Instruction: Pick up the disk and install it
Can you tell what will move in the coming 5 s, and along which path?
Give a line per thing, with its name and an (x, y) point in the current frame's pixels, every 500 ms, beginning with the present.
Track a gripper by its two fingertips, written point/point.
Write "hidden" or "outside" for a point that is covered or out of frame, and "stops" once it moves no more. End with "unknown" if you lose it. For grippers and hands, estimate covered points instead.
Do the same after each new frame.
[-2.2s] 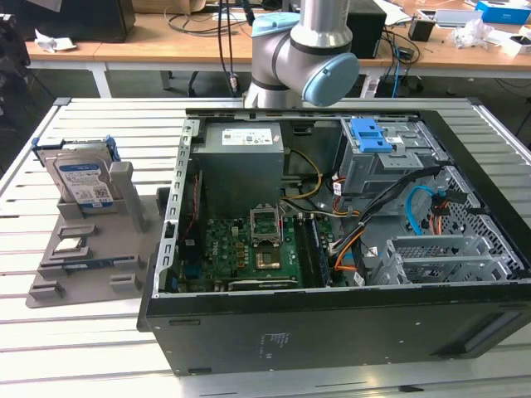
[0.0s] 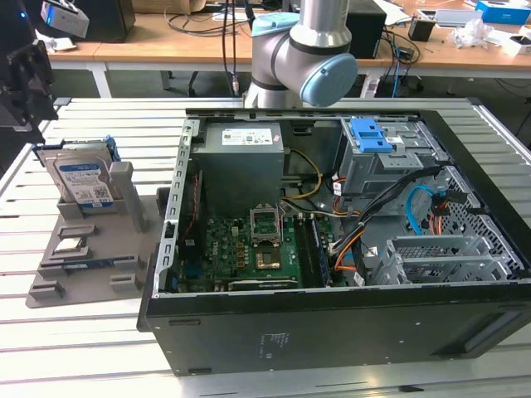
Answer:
black two-finger gripper: (35, 143)/(51, 119) (50, 157)/(64, 133) (62, 168)/(74, 145) (68, 176)/(80, 153) (70, 178)/(81, 155) (72, 178)/(81, 159) (74, 175)/(79, 165) stops

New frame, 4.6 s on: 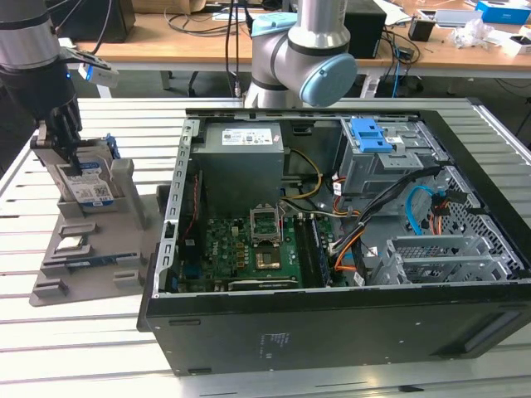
hard disk in blue caddy: (83, 175) (81, 171) (78, 167) (76, 162) (73, 155) (69, 148) (66, 142) (63, 134) (59, 126) (56, 117) (53, 110)
black two-finger gripper: (74, 175)/(79, 165) (71, 170)/(76, 161) (69, 166)/(74, 156) (66, 161)/(71, 151) (63, 155)/(68, 145) (59, 147)/(64, 137) (55, 140)/(61, 130) (51, 132)/(57, 122) (47, 122)/(53, 113) (43, 113)/(48, 103) (39, 106)/(45, 96)

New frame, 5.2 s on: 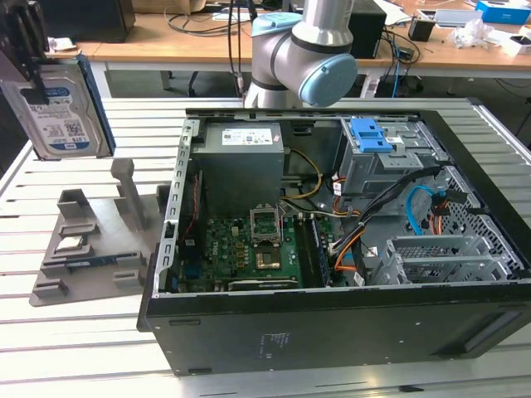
hard disk in blue caddy: (52, 108) (48, 98) (45, 87) (41, 77) (38, 66) (35, 58) (31, 49) (27, 39) (23, 28) (18, 17) (19, 15)
black two-finger gripper: (38, 104)/(44, 94) (32, 93)/(39, 83) (27, 82)/(33, 72) (21, 71)/(28, 61) (15, 60)/(22, 50) (11, 50)/(17, 41) (6, 39)/(13, 30) (2, 33)/(10, 24) outside outside outside

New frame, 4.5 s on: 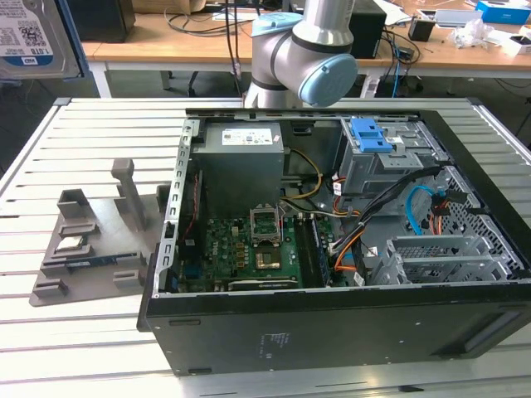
hard disk in blue caddy: (18, 17) (19, 15) (19, 13) (19, 12) (20, 10) (22, 10) (28, 10) (39, 10) (52, 10) (69, 10) (89, 10)

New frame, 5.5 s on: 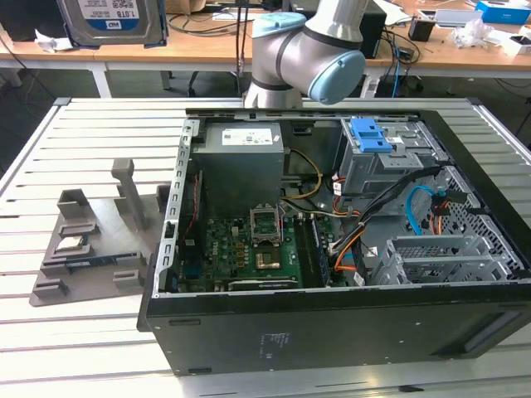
hard disk in blue caddy: (110, 10) (126, 10) (142, 10) (158, 10) (173, 10) (190, 10) (206, 10) (220, 10) (237, 10) (256, 10) (277, 10)

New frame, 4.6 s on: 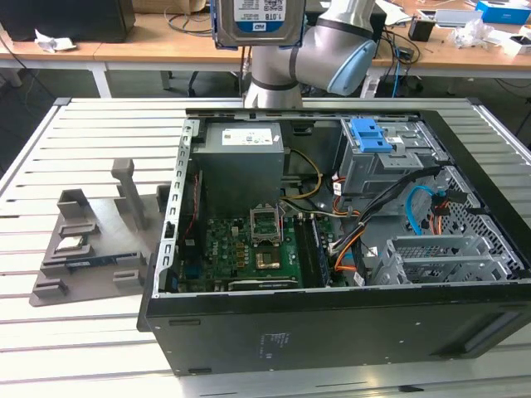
hard disk in blue caddy: (260, 10) (281, 11) (303, 11) (324, 12) (346, 12) (356, 14) (360, 17) (364, 19) (367, 22) (370, 26) (374, 32)

